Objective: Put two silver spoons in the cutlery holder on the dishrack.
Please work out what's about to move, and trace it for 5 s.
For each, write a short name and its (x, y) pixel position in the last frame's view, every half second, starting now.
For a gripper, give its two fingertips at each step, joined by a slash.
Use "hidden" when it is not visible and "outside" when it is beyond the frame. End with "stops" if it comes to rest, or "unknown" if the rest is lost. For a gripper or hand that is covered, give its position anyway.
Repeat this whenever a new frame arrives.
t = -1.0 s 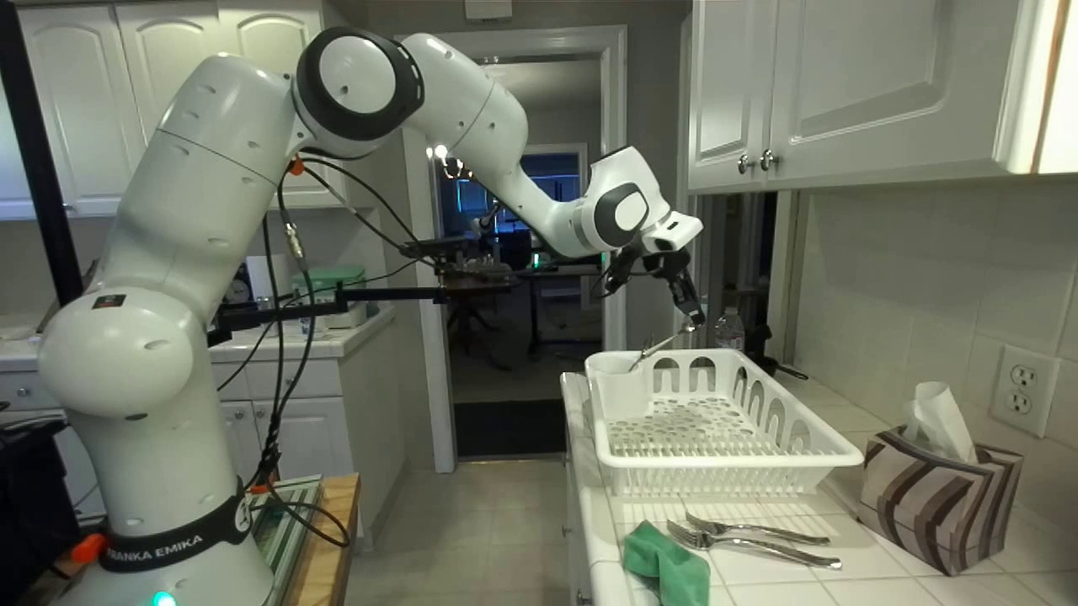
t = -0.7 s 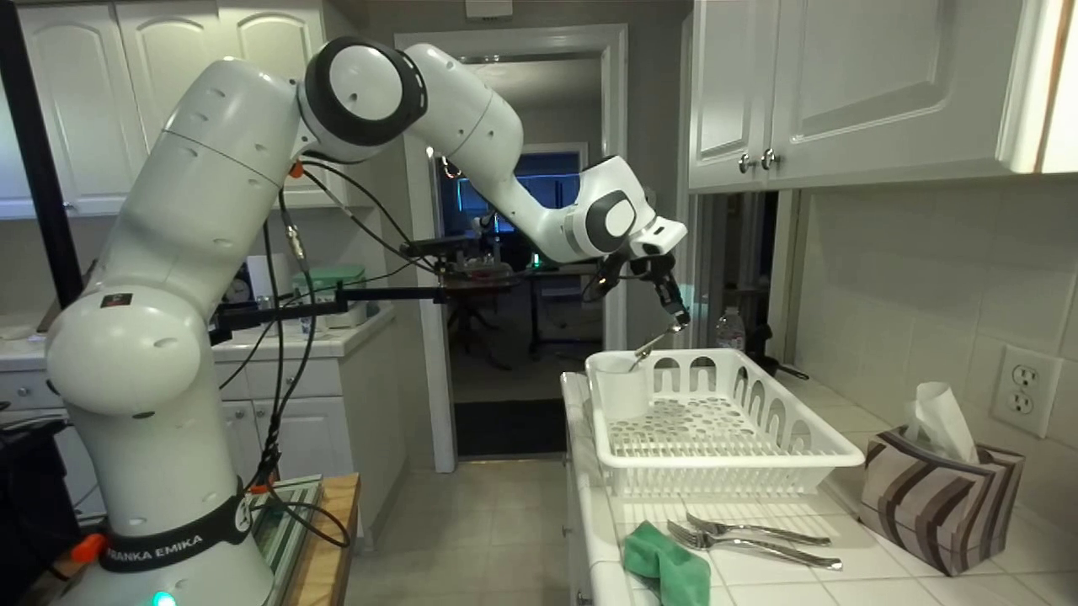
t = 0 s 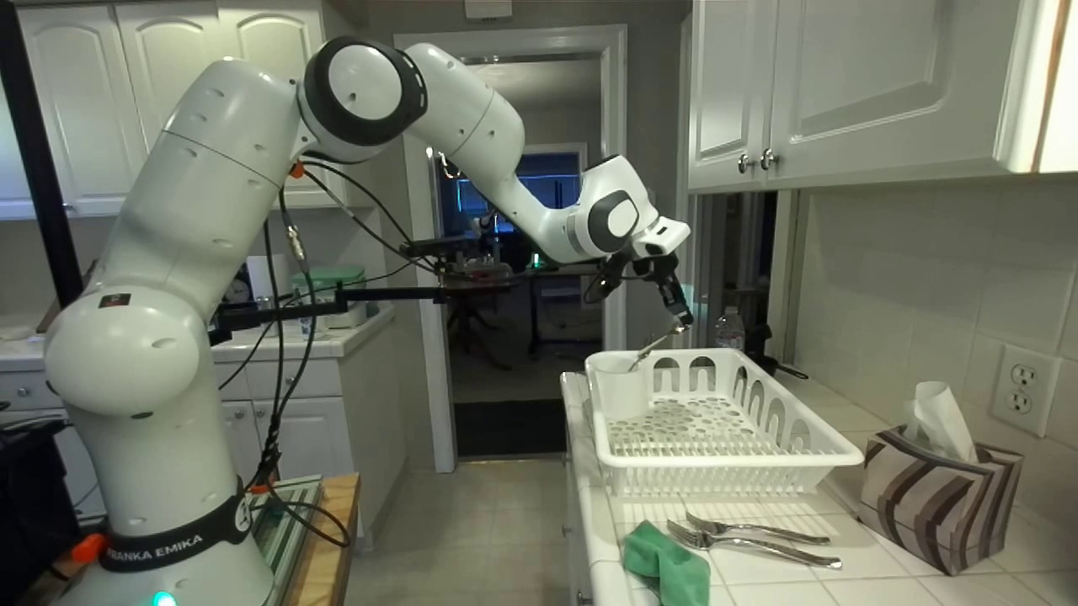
silver spoon: (662, 340) (654, 337) (646, 334) (637, 335) (627, 344) (620, 351) (619, 355) (616, 360) (612, 375) hidden hidden
gripper: (690, 322)/(689, 321) (678, 319)/(678, 318) (665, 307)/(665, 306) (656, 310)/(656, 310) (643, 317)/(643, 316) (630, 324)/(629, 323) (632, 325)/(632, 324) (630, 330)/(630, 329) (633, 338)/(627, 331) (642, 345)/(626, 327) (636, 338)/(619, 315)

